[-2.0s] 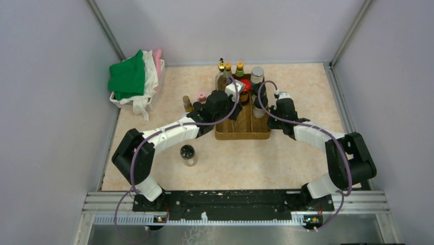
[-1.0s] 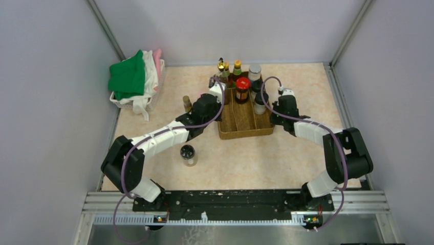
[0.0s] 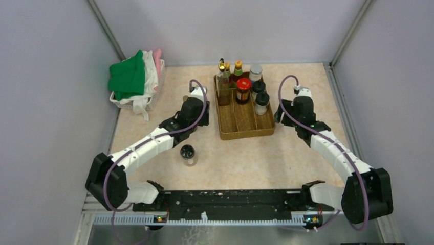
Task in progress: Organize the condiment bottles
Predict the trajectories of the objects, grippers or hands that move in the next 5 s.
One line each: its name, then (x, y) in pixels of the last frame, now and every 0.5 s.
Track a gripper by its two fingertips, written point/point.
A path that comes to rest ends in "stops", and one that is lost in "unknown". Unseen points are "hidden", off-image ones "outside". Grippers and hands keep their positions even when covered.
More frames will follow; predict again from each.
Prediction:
dark jar with white lid: (193, 125) hidden hidden hidden hidden hidden hidden hidden hidden hidden (201, 112)
robot's left gripper: (200, 113)/(208, 115) (187, 123)/(198, 122) (186, 126)/(197, 125) (186, 120)/(197, 119) (189, 118)/(194, 118) (189, 121)/(190, 121) (181, 112)/(197, 110) (179, 108)/(195, 106) (183, 105)/(195, 103) (183, 110)/(195, 109) (193, 99)/(206, 100)
robot's right gripper: (276, 115)/(290, 117) (269, 119)/(284, 120) (266, 120)/(281, 121) (265, 121)/(280, 122) (264, 124)/(278, 124) stops

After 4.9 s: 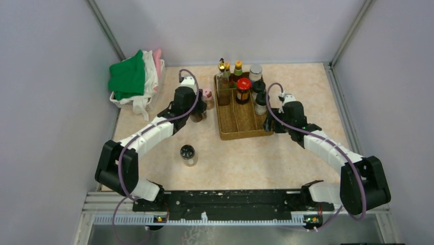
dark jar with white lid: (197, 112) (216, 110) (238, 112) (243, 108) hidden hidden hidden hidden (243, 107) stops
robot's left gripper: (189, 102)/(202, 103) (210, 98)/(223, 101) (235, 99)/(247, 104) (241, 96)/(252, 100) (241, 98)/(252, 103) (242, 96)/(253, 101) (240, 96)/(251, 101) (239, 95)/(250, 101) (240, 91)/(253, 97) (236, 95)/(246, 99) (216, 100)/(218, 100)
robot's right gripper: (263, 125)/(275, 125) (263, 124)/(275, 125) (263, 124)/(275, 124) (263, 124)/(275, 124) (261, 123)/(273, 123) (261, 123)/(273, 123) (260, 123)/(272, 123) (260, 123)/(272, 123) (260, 124)/(272, 123) (260, 124)/(272, 123) (255, 133)/(267, 131)

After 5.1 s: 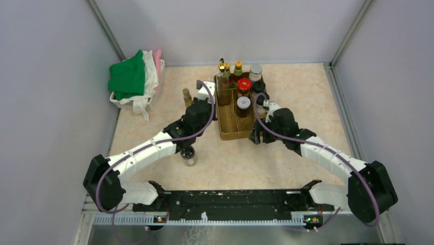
glass shaker with black lid: (189, 155) (189, 155) (189, 155) (189, 155) (189, 155) (206, 138) (231, 115) (261, 116) (264, 119) stops
robot's left gripper: (213, 103)/(214, 103) (185, 110)/(188, 110) (162, 112)/(164, 110) (164, 112)/(166, 111) (164, 110)/(166, 110) (166, 111)/(167, 110) (170, 112)/(170, 112) (173, 110)/(174, 110) (175, 109)/(175, 109) (175, 108)/(176, 108) (180, 107)/(181, 106)
robot's right gripper: (250, 137)/(262, 134) (213, 163)/(222, 150) (191, 158)/(199, 143) (179, 161)/(187, 144) (180, 162)/(186, 149) (183, 155)/(190, 143) (220, 109)/(233, 102) (255, 114)/(269, 111) (260, 114)/(274, 112) (257, 112)/(272, 110) (258, 110)/(274, 108)

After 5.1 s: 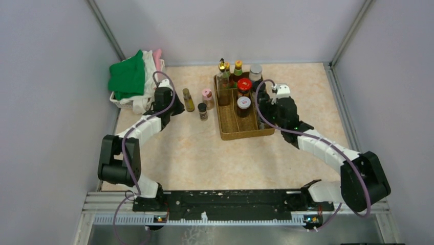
slim yellow bottle: (188, 100) (191, 96) (193, 93) (193, 93) (193, 93) (195, 89) (210, 88) (224, 103) hidden hidden hidden
robot's left gripper: (182, 106)/(183, 106) (190, 98)/(195, 98) (186, 96)/(197, 95) (189, 91)/(199, 90) (189, 89)/(196, 88) (183, 78)/(191, 77) (220, 86)/(228, 88) (222, 96)/(230, 98) stops

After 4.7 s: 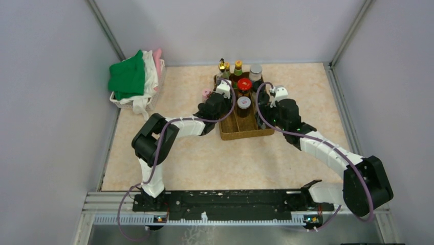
spice jar with pink lid: (207, 99) (207, 99) hidden (209, 99) (209, 99) (209, 99) hidden hidden hidden (243, 119) (245, 121)
robot's left gripper: (224, 97)/(232, 99) (225, 97)/(234, 99) (222, 93)/(231, 95) (197, 88)/(210, 88) (198, 86)/(211, 87) (201, 89)/(213, 90) (202, 92)/(214, 93) (201, 95)/(210, 96) (197, 80)/(207, 82) (230, 96)/(240, 101) (242, 116)/(251, 122)
robot's right gripper: (255, 115)/(270, 112) (255, 115)/(270, 112) (254, 115)/(268, 112) (254, 117)/(268, 114) (253, 116)/(268, 113) (253, 115)/(267, 112) (253, 115)/(267, 112) (253, 115)/(267, 112) (253, 115)/(268, 112) (267, 110)/(286, 110) (274, 110)/(294, 111)

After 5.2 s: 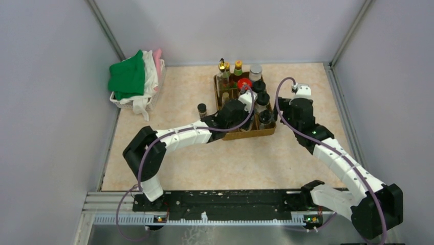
small black-capped pepper bottle: (203, 112) (203, 112) (203, 112) hidden hidden hidden (205, 101) (205, 86) (203, 88) stops
robot's left gripper: (244, 114)/(253, 119) (244, 116)/(252, 121) (241, 112)/(252, 118) (206, 113)/(219, 115) (194, 117)/(206, 117) (198, 113)/(209, 113) (203, 111)/(203, 111) (196, 101)/(203, 101) (191, 71)/(200, 68) (194, 86)/(203, 80) (200, 90)/(210, 82)
robot's right gripper: (275, 110)/(295, 111) (274, 111)/(294, 112) (271, 114)/(290, 115) (270, 113)/(289, 114) (270, 114)/(289, 115) (268, 115)/(287, 116) (267, 115)/(286, 116) (266, 116)/(285, 116) (266, 117)/(284, 117) (262, 120)/(280, 119) (261, 122)/(278, 120)

